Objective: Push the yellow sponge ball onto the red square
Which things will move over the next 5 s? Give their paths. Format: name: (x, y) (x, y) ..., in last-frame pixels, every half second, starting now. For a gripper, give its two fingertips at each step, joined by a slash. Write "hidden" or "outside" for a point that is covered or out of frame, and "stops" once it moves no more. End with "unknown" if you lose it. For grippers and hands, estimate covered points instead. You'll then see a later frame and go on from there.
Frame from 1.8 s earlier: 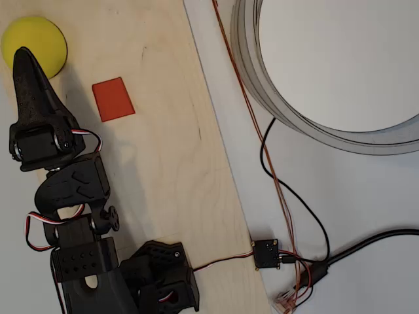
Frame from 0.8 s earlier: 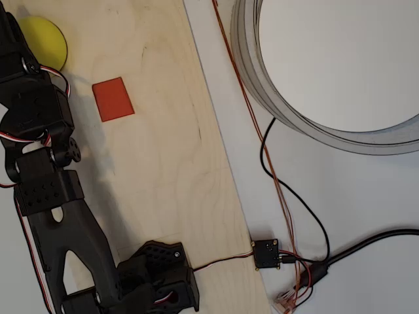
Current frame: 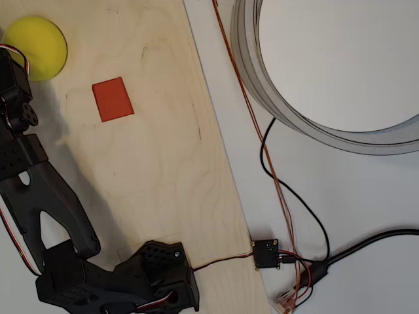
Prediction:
yellow sponge ball: (34, 48) (34, 48) (38, 54) (46, 69) (56, 82) (64, 95) (66, 105) stops
gripper: outside outside (10, 37)/outside (23, 55)/(15, 38) (36, 71)/(30, 55) (45, 85)/(40, 69) (48, 96)/(44, 81) (47, 97)/(43, 82) (41, 94)/(35, 80) (4, 100)/outside (27, 112)/(22, 98)

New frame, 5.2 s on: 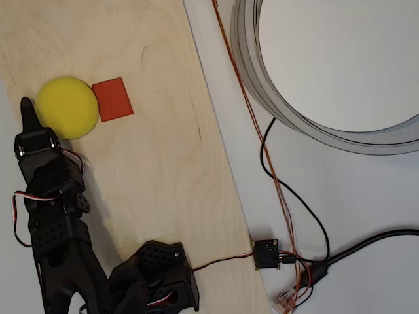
yellow sponge ball: (67, 107) (79, 103) (92, 96) (101, 91) stops
gripper: (30, 115)/(26, 101) (47, 111)/(44, 97) (61, 104)/(59, 90) (71, 101)/(70, 87) (76, 104)/(75, 90) (78, 107)/(78, 94) (74, 111)/(74, 97) (66, 103)/(63, 91) (67, 69)/(59, 60) (72, 42)/(66, 29) (78, 42)/(76, 28)

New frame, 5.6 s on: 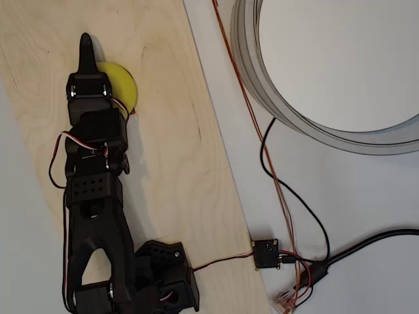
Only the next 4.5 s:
gripper: (88, 51)/(88, 37) (91, 60)/(92, 46) (87, 60)/(86, 46) (39, 18)/(33, 7) (13, 8)/outside (13, 5)/(11, 4) (3, 17)/outside (4, 8)/(3, 8) outside (6, 7)/(6, 7)

